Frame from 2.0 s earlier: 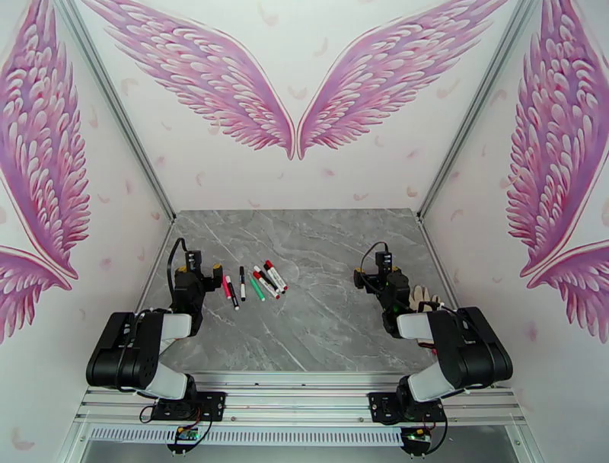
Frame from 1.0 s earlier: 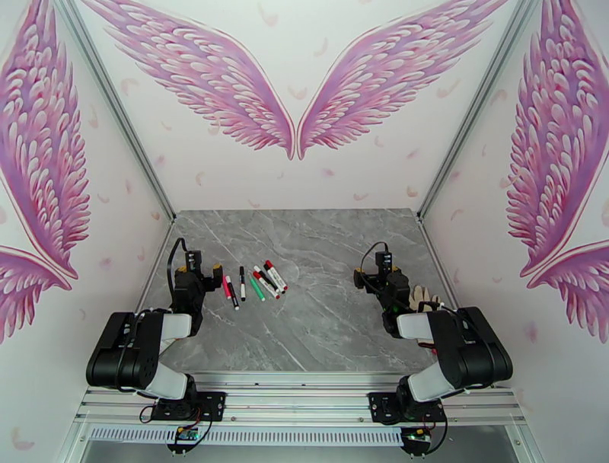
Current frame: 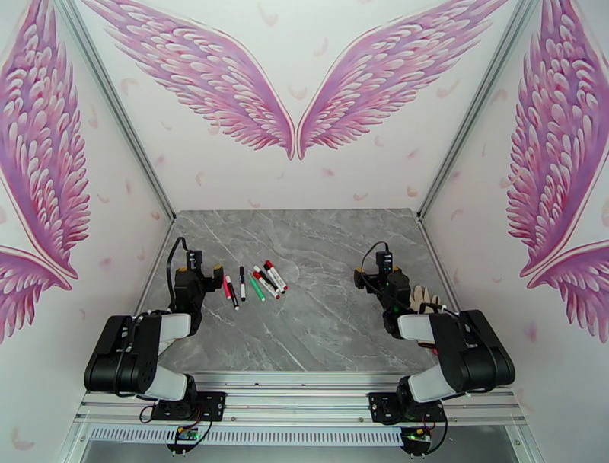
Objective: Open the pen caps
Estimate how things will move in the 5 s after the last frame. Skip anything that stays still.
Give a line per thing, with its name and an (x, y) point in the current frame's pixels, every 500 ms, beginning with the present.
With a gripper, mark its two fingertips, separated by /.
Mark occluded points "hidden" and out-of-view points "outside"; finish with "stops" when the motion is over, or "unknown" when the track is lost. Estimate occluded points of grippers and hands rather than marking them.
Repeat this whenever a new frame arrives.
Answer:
left gripper: (182, 268)/(218, 266) (182, 259)/(220, 255) (195, 261)/(230, 260) (205, 270)/(234, 269) (213, 278)/(235, 277) (215, 283)/(229, 282) (214, 283)/(226, 282) (214, 283)/(227, 282) (217, 285)/(227, 284) stops
right gripper: (358, 270)/(396, 268) (364, 253)/(406, 255) (354, 263)/(392, 268) (346, 279)/(378, 286) (339, 293)/(367, 300) (340, 295)/(368, 302) stops

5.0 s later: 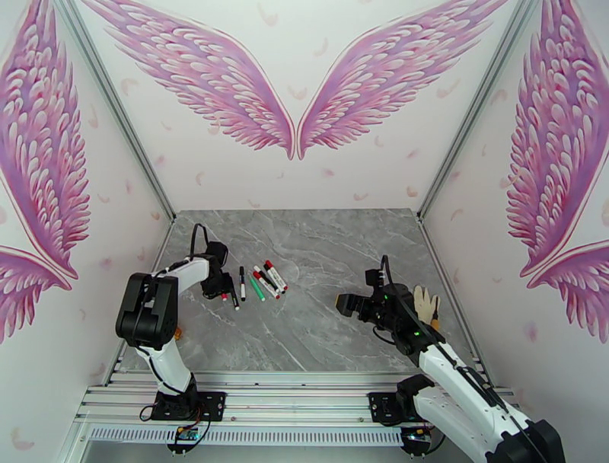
pink highlighter pen: (224, 286) (224, 285) (228, 285) (268, 283) (293, 299) (299, 304) stops
translucent pink pen cap: hidden hidden (227, 271) (272, 268) (300, 283) (306, 288) (310, 290) stops
left gripper: (221, 286)/(226, 285) (222, 285)/(227, 285) (226, 285)/(231, 285) (265, 291)/(269, 292) (287, 307)/(292, 309) (293, 310)/(298, 312) (298, 312)/(303, 315) (298, 309)/(307, 315) (298, 299)/(308, 307) stops
right gripper: (338, 299)/(367, 307) (337, 300)/(367, 307) (336, 297)/(364, 306) (330, 289)/(353, 300) (324, 279)/(345, 292) (313, 280)/(335, 291) (306, 280)/(326, 290) (306, 281)/(319, 288) (305, 281)/(311, 285) stops

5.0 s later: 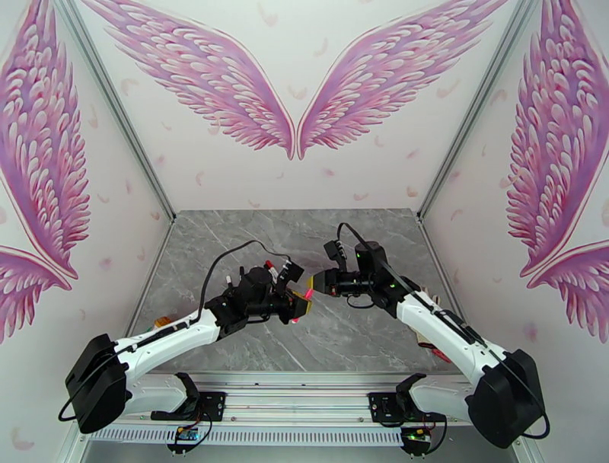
pink highlighter pen: (304, 304) (309, 304) (311, 303) (311, 308) (304, 316) (289, 319) (274, 321) (267, 321) (267, 323) stops
translucent pink pen cap: (312, 288) (319, 287) (321, 287) (326, 279) (334, 272) (340, 281) hidden hidden hidden hidden (340, 325)
left gripper: (303, 300)/(311, 307) (310, 301)/(316, 305) (312, 301)/(318, 305) (312, 307)/(317, 311) (304, 316)/(309, 319) (289, 319)/(294, 322) (274, 321)/(279, 324) (267, 322)/(272, 324) stops
right gripper: (308, 282)/(314, 286) (314, 280)/(319, 285) (316, 280)/(321, 285) (321, 275)/(326, 280) (330, 269)/(335, 274) (337, 277)/(341, 281) (346, 310)/(350, 313) (340, 321)/(346, 323) (337, 319)/(345, 321) (335, 316)/(347, 318) (333, 312)/(348, 315)

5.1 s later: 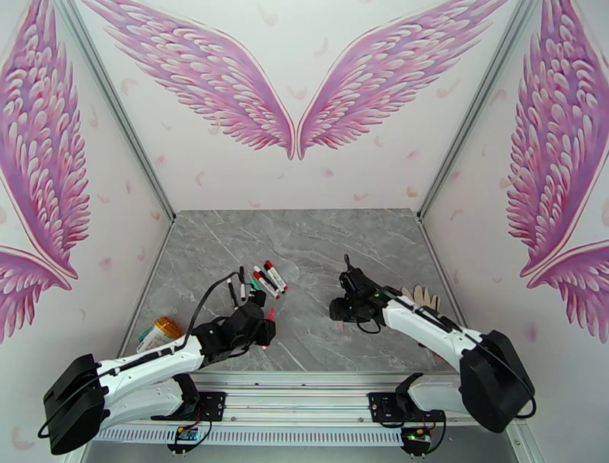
left gripper: (267, 327)/(273, 329) (266, 329)/(272, 331) (263, 328)/(269, 330) (260, 330)/(266, 332) (254, 328)/(270, 331) (246, 318)/(270, 322) (237, 302)/(260, 305) (227, 292)/(245, 294) (229, 292)/(237, 292) stops

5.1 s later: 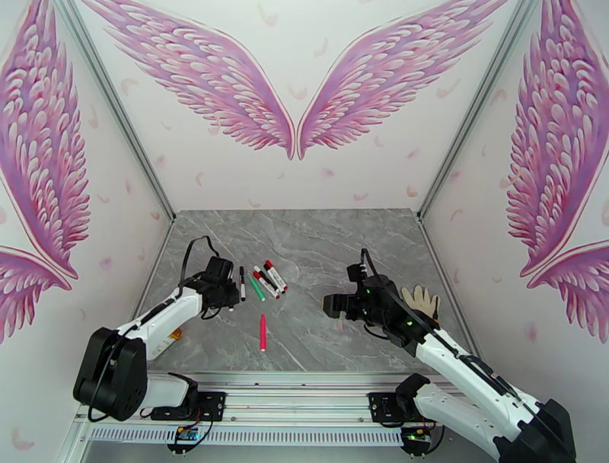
black marker with white ends: (231, 292) (274, 298) (301, 310) (311, 316) (314, 317) (314, 316) (314, 315) (313, 315) (314, 314) (316, 312) (310, 318)
white pen cap: (230, 274) (279, 282) (310, 293) (321, 299) (324, 299) (324, 299) (324, 299) (324, 299) (325, 299) (327, 297) (335, 284)
left gripper: (229, 293)/(235, 294) (269, 305)/(274, 308) (295, 318)/(300, 321) (305, 323)/(310, 326) (307, 322)/(314, 326) (308, 318)/(317, 324) (310, 316)/(319, 322) (312, 316)/(319, 320) (315, 315)/(321, 319) (317, 313)/(323, 317) (310, 323)/(315, 327)
right gripper: (324, 304)/(348, 309) (323, 295)/(346, 305) (323, 290)/(344, 304) (321, 289)/(341, 304) (320, 289)/(339, 304) (320, 290)/(332, 300) (320, 291)/(327, 298) (320, 291)/(326, 297) (321, 291)/(326, 296) (324, 290)/(328, 294) (331, 278)/(335, 283)

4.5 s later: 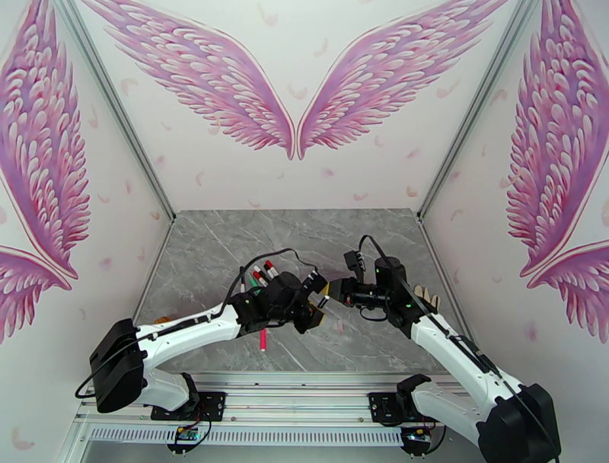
black marker with white ends: (316, 312) (310, 318) (298, 313) (284, 305) (281, 303) (281, 304) (282, 305) (282, 306) (280, 308) (274, 310) (270, 312)
white pen cap: (327, 297) (335, 284) hidden hidden hidden (349, 322) stops
left gripper: (317, 313)/(323, 317) (310, 323)/(315, 327) (297, 318)/(303, 321) (283, 309)/(289, 312) (280, 307)/(286, 310) (280, 308)/(286, 310) (281, 309)/(286, 312) (281, 309)/(287, 312) (279, 310)/(285, 312) (273, 309)/(279, 311) (269, 311)/(275, 312)
right gripper: (324, 290)/(328, 294) (331, 278)/(335, 283) (341, 288)/(344, 292) (350, 302)/(354, 306) (348, 311)/(353, 314) (346, 317)/(352, 319) (345, 319)/(351, 321) (341, 319)/(350, 321) (339, 316)/(354, 319) (337, 310)/(357, 314) (334, 306)/(358, 312)

